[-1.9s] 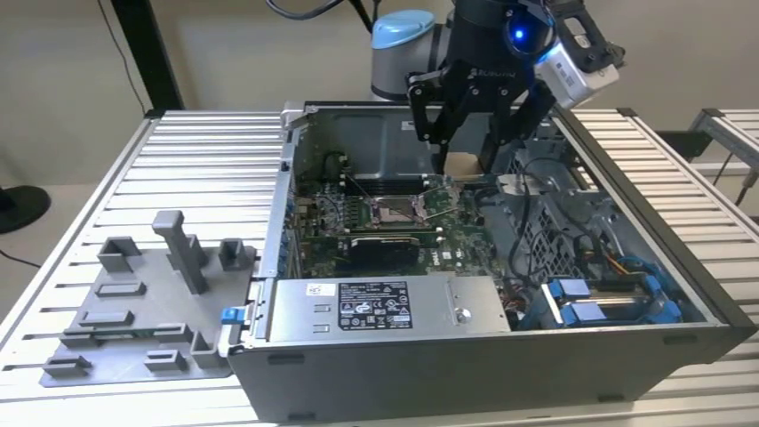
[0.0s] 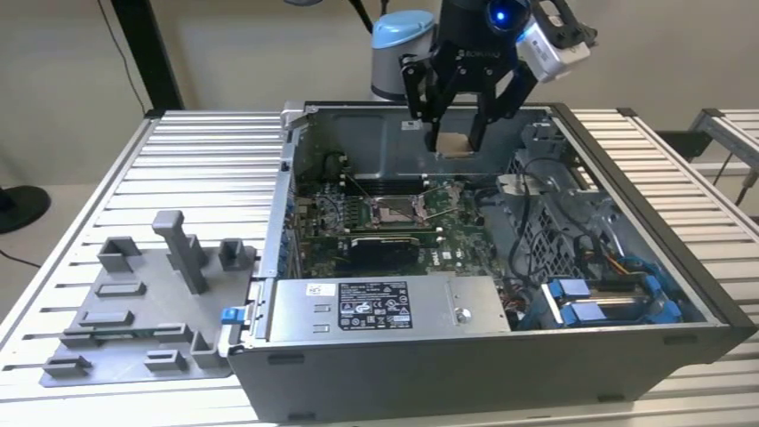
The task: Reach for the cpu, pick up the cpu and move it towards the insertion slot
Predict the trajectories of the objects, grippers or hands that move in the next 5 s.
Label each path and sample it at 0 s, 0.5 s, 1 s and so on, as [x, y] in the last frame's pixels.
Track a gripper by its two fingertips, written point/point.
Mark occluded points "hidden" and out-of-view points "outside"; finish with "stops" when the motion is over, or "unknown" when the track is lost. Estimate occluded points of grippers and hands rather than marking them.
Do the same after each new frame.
square silver CPU: [453, 145] [450, 141] [447, 138] [440, 134] [433, 129] [427, 125] [420, 121] [416, 118] [414, 116] stops
robot gripper: [432, 148]/[474, 148] [428, 145]/[471, 145] [425, 142]/[467, 142] [418, 138]/[460, 138] [412, 133]/[453, 133] [406, 128]/[446, 128] [400, 124]/[439, 124] [395, 121]/[434, 121] [394, 119]/[432, 119] [392, 116]/[430, 116] [390, 114]/[428, 114]

